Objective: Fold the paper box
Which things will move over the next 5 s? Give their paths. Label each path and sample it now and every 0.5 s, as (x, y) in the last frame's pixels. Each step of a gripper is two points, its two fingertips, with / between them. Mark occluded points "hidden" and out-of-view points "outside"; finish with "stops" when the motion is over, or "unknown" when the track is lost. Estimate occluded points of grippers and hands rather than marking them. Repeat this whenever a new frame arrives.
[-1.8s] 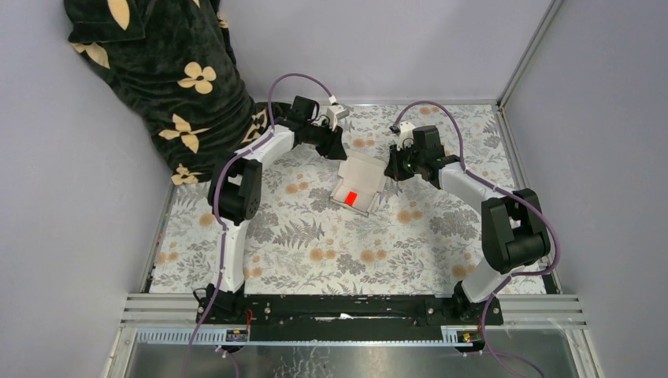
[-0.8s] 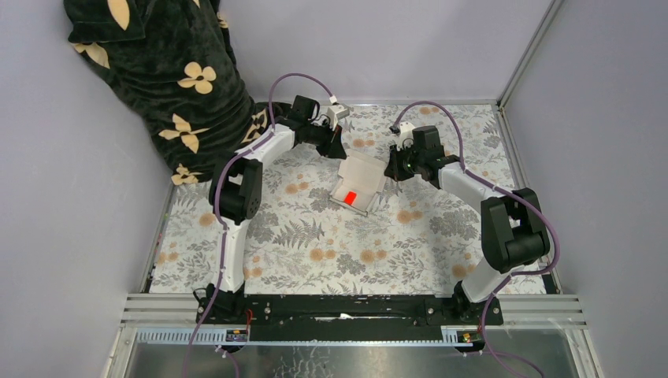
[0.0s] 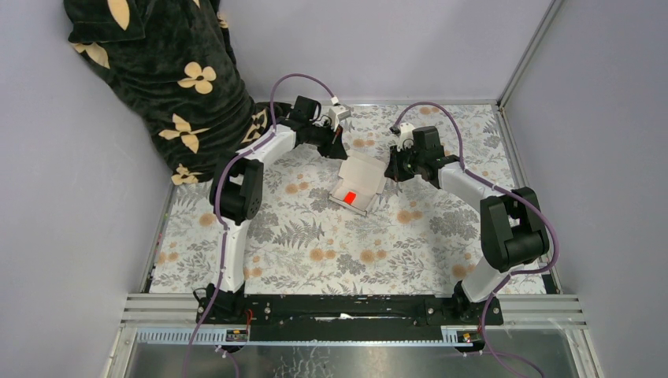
white paper box with red patch: (357, 184) (358, 185) (358, 186) (359, 190) (359, 192) (358, 193) (356, 194) (355, 196) (355, 198) stops
robot's left gripper: (346, 155)/(346, 155) (346, 159)/(346, 159) (346, 162)/(346, 162) (345, 166)/(345, 166) (345, 171)/(345, 171) (342, 174)/(342, 174) (341, 176)/(341, 176) (339, 178)/(339, 178) (340, 181)/(340, 181) (338, 187)/(338, 187) (342, 190)/(342, 190)
robot's right gripper: (386, 174)/(386, 174) (386, 176)/(386, 176) (385, 177)/(385, 177) (385, 178)/(385, 178) (383, 179)/(383, 179) (379, 177)/(379, 177) (378, 179)/(378, 179) (376, 178)/(376, 178) (377, 180)/(377, 180) (375, 182)/(375, 182) (378, 185)/(378, 185)

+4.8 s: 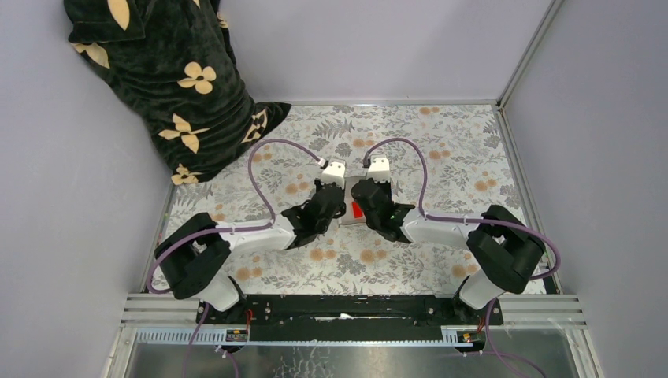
white paper box with red patch: (356, 200) (356, 203) (356, 206) (350, 187) (347, 176) (348, 178) (349, 180) (351, 182) (354, 186) (361, 174) (360, 173)
robot's left gripper: (341, 188)/(341, 188) (340, 197)/(340, 197) (341, 197)/(341, 197) (333, 173)/(333, 173) (334, 160)/(334, 160) (334, 169)/(334, 169) (336, 175)/(336, 175) (337, 182)/(337, 182) (339, 186)/(339, 186) (340, 185)/(340, 185) (325, 153)/(332, 153)
robot's right gripper: (377, 184)/(377, 184) (378, 189)/(378, 189) (380, 189)/(380, 189) (374, 173)/(374, 173) (371, 165)/(371, 165) (371, 167)/(371, 167) (371, 172)/(371, 172) (372, 182)/(372, 182) (364, 195)/(374, 194) (368, 191)/(382, 190) (383, 168)/(394, 168)

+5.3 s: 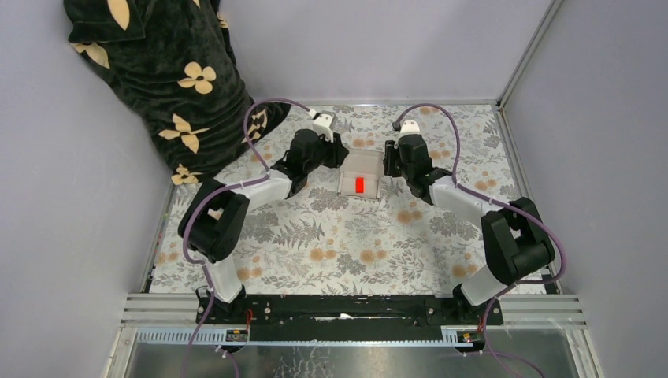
robot's left gripper: (339, 146)/(346, 148) (339, 156)/(346, 159) (339, 156)/(345, 159) (337, 154)/(343, 157) (338, 152)/(343, 154) (340, 154)/(341, 155) (341, 153)/(341, 153) (342, 162)/(342, 162) (341, 162)/(342, 162) (339, 163)/(339, 163) (336, 171)/(337, 171)
robot's right gripper: (384, 161)/(393, 160) (383, 166)/(390, 165) (380, 162)/(386, 161) (381, 161)/(385, 160) (381, 161)/(384, 161) (382, 161)/(384, 161) (382, 161)/(382, 161) (381, 160)/(381, 160) (380, 162)/(380, 162) (376, 164)/(376, 164) (373, 168)/(373, 168)

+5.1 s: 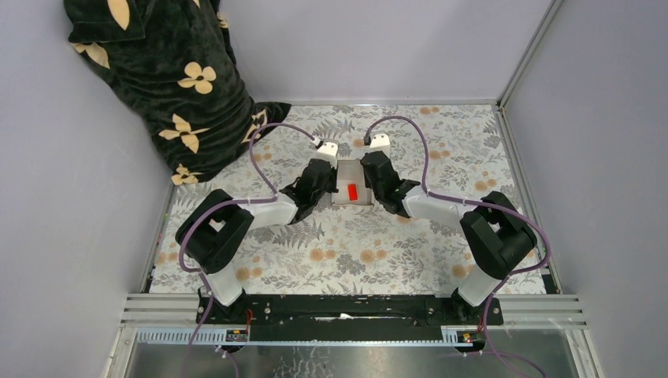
white paper box with red patch: (352, 182) (352, 185) (351, 186) (351, 189) (352, 190) (353, 192) (355, 194) (357, 195) (357, 192) (358, 188) (358, 187)
robot's left gripper: (336, 172)/(336, 172) (336, 175)/(336, 175) (336, 176)/(336, 176) (336, 180)/(336, 181) (336, 182)/(336, 182) (337, 185)/(337, 185) (339, 192)/(339, 192) (338, 197)/(338, 197) stops
robot's right gripper: (372, 169)/(372, 169) (372, 172)/(372, 172) (372, 173)/(372, 173) (372, 175)/(372, 175) (372, 176)/(372, 176) (373, 178)/(373, 178) (374, 183)/(374, 183) (375, 194)/(375, 194) (378, 205)/(379, 205) (378, 208)/(381, 208) (380, 182)/(389, 182)

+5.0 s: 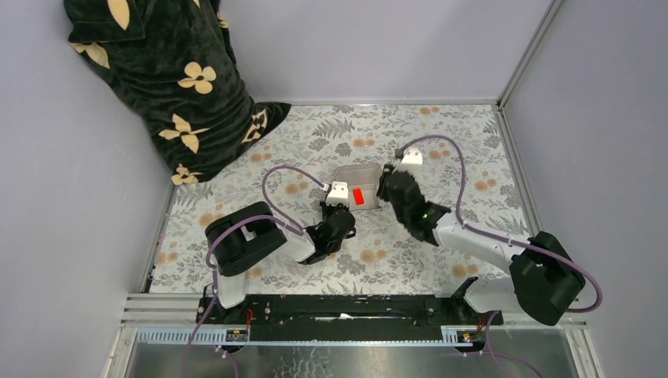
robot's left gripper: (339, 200)/(341, 200) (322, 164)/(334, 165) (319, 163)/(331, 167) (324, 167)/(337, 173) (327, 171)/(337, 177) (330, 172)/(338, 177) stops
robot's right gripper: (381, 178)/(391, 178) (384, 170)/(393, 169) (378, 174)/(386, 171) (376, 169)/(383, 165) stops

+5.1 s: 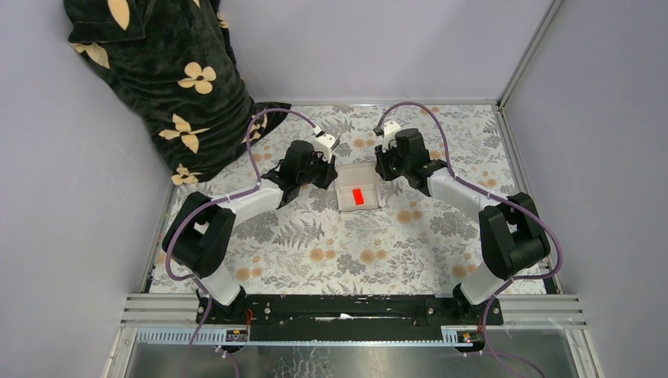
white paper box with red patch: (358, 187) (358, 187) (358, 186) (357, 186) (358, 183) (359, 178) (360, 174) (361, 170) stops
robot's left gripper: (335, 172)/(337, 172) (336, 171)/(337, 172) (337, 171)/(337, 171) (336, 172)/(336, 172) (340, 170)/(340, 170) (340, 166)/(340, 166) (341, 161)/(341, 161) (341, 157)/(341, 157) stops
robot's right gripper: (377, 169)/(379, 167) (377, 169)/(379, 168) (377, 168)/(378, 168) (378, 168)/(378, 168) (380, 167)/(380, 167) (380, 165)/(380, 165) (380, 159)/(380, 159) (380, 155)/(380, 155) stops

